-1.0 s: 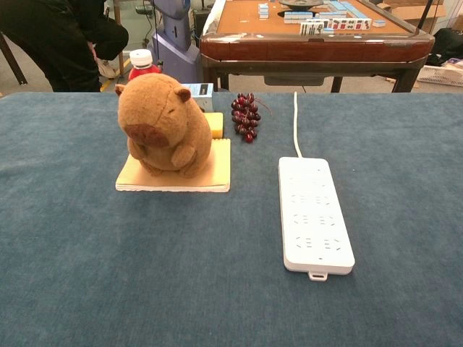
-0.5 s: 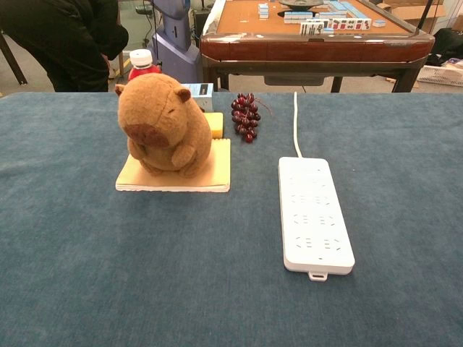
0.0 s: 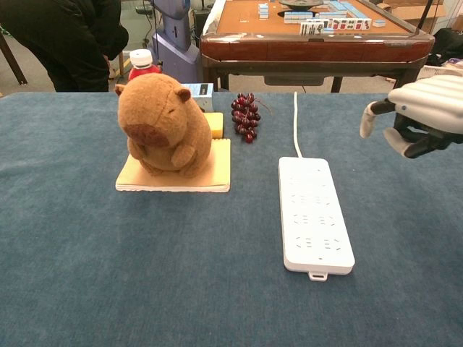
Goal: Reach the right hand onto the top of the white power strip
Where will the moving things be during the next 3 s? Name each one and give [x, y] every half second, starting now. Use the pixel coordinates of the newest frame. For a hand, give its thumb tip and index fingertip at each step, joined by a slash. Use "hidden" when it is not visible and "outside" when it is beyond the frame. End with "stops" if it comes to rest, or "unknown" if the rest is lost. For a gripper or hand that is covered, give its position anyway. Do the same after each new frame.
right five-fingered robot hand: [387, 132]/[364, 135] [331, 137]/[314, 150] [323, 150]/[308, 160] [320, 153]/[305, 166] [318, 155]/[304, 169] [335, 150]/[318, 158] [434, 129]/[408, 117]

